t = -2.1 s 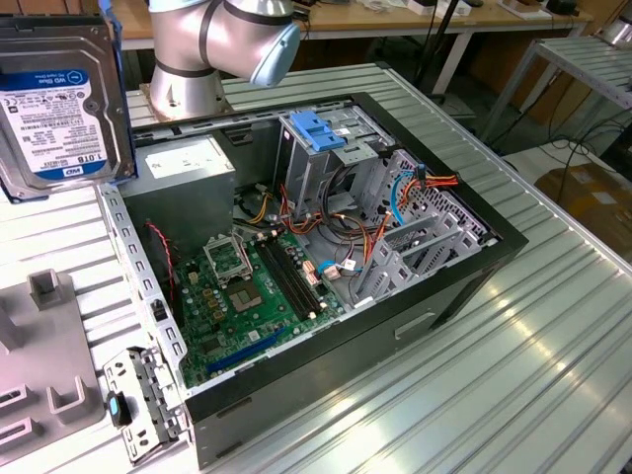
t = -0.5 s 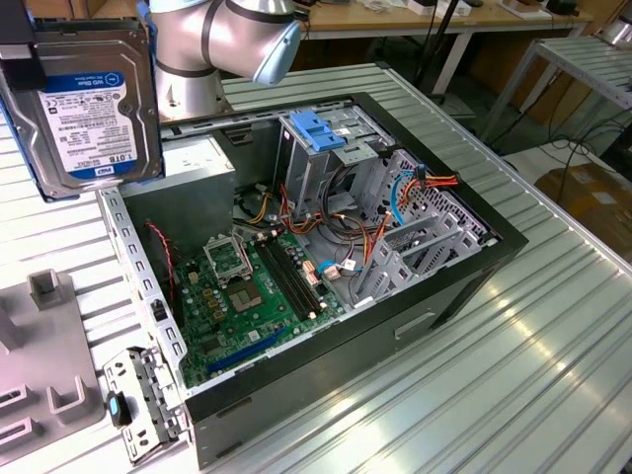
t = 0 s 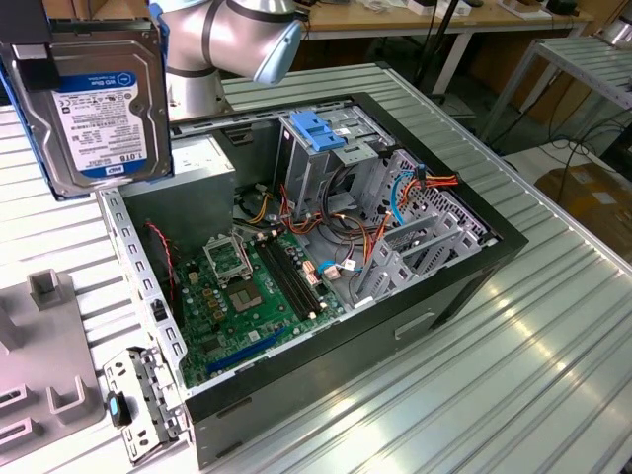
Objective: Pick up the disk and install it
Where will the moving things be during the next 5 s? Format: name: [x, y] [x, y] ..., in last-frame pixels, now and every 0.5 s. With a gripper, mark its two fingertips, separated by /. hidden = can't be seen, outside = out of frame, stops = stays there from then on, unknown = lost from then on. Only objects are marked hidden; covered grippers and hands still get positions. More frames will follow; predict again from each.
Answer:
hard disk in blue caddy: [92, 105] [102, 104] [112, 104] [122, 104] [135, 103] [147, 102] [159, 101] [172, 101] [193, 99] [214, 97] [228, 95]
gripper: [43, 73]/[49, 93] [54, 73]/[60, 92] [68, 72]/[75, 92] [81, 73]/[88, 92] [89, 73]/[97, 92] [92, 73]/[100, 92] [102, 73]/[111, 91] [132, 70]/[141, 88] [158, 68]/[168, 85] [183, 66]/[194, 83] [199, 65]/[210, 81]

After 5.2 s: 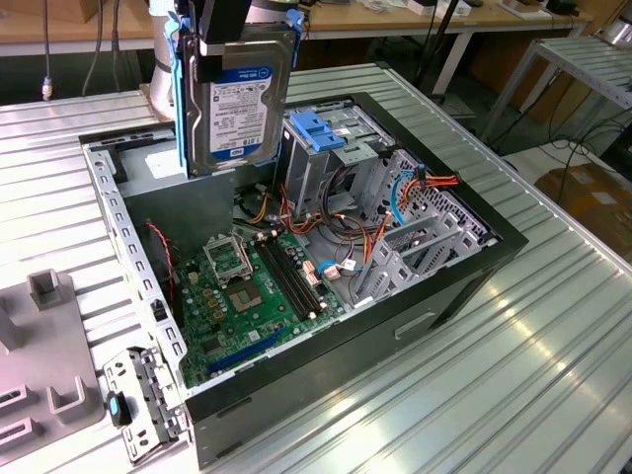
hard disk in blue caddy: [233, 95] [233, 95] [233, 95] [234, 96] [237, 98] [238, 100] [239, 103] [240, 104] stops
gripper: [201, 65]/[212, 81] [201, 65]/[212, 81] [201, 65]/[212, 81] [202, 66]/[213, 82] [203, 68]/[215, 84] [205, 71]/[217, 87] [207, 72]/[218, 89] [207, 74]/[219, 90] stops

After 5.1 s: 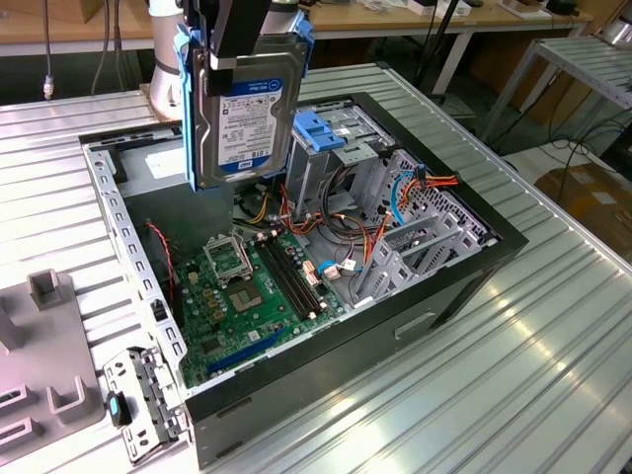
hard disk in blue caddy: [243, 108] [245, 110] [246, 112] [248, 114] [249, 116] [251, 118] [252, 120] [254, 121] [255, 123] stops
gripper: [210, 77]/[222, 95] [212, 80]/[224, 97] [214, 82]/[226, 100] [215, 84]/[227, 101] [217, 85]/[229, 103] [218, 87]/[231, 105] [219, 89]/[232, 107] [221, 90]/[233, 109] [222, 92]/[235, 110] [224, 94]/[237, 113] [225, 96]/[238, 114]

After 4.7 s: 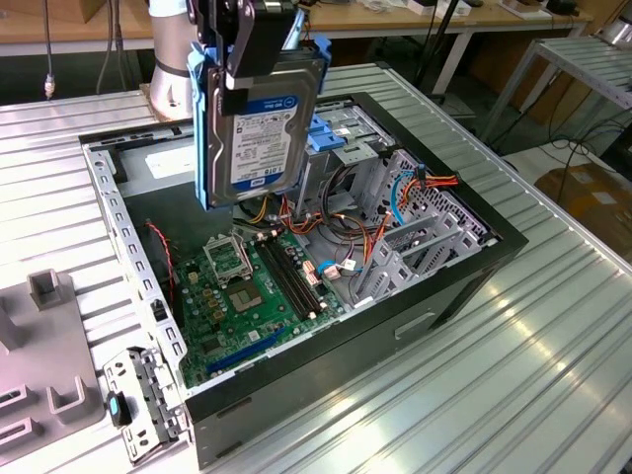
hard disk in blue caddy: [257, 125] [258, 127] [259, 129] [263, 132] [268, 136] [273, 136] [277, 136] [282, 136] [284, 137] stops
gripper: [224, 95]/[237, 113] [226, 97]/[239, 115] [227, 98]/[241, 117] [230, 101]/[243, 120] [237, 106]/[251, 125] [245, 105]/[259, 124] [250, 105]/[264, 124] [252, 106]/[267, 125] [254, 107]/[269, 126] stops

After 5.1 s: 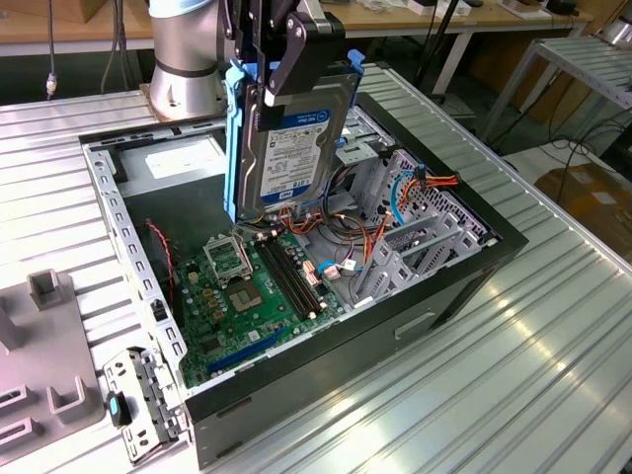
hard disk in blue caddy: [288, 138] [291, 139] [293, 140] [298, 145] [300, 147] [301, 147] [302, 149] [304, 149] [307, 151] [311, 153] [317, 154]
gripper: [258, 109]/[273, 128] [260, 109]/[275, 129] [263, 111]/[278, 130] [268, 116]/[283, 135] [269, 118]/[285, 138] [270, 118]/[285, 138] [272, 120]/[287, 140] [274, 120]/[290, 140] [277, 121]/[292, 141] [281, 124]/[297, 144] [288, 124]/[304, 144]

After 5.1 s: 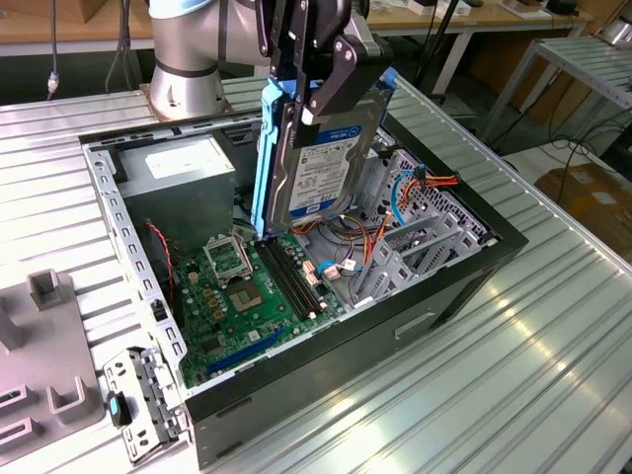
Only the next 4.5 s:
hard disk in blue caddy: [318, 154] [321, 153] [324, 152] [328, 154] [333, 155] [337, 156] [347, 155] [360, 153] [368, 155] [373, 156]
gripper: [289, 124]/[305, 144] [296, 123]/[313, 143] [297, 123]/[313, 143] [297, 123]/[313, 143] [297, 123]/[314, 143] [307, 129]/[324, 149] [322, 127]/[339, 146] [337, 125]/[354, 144] [345, 124]/[362, 143] [355, 133]/[373, 153]

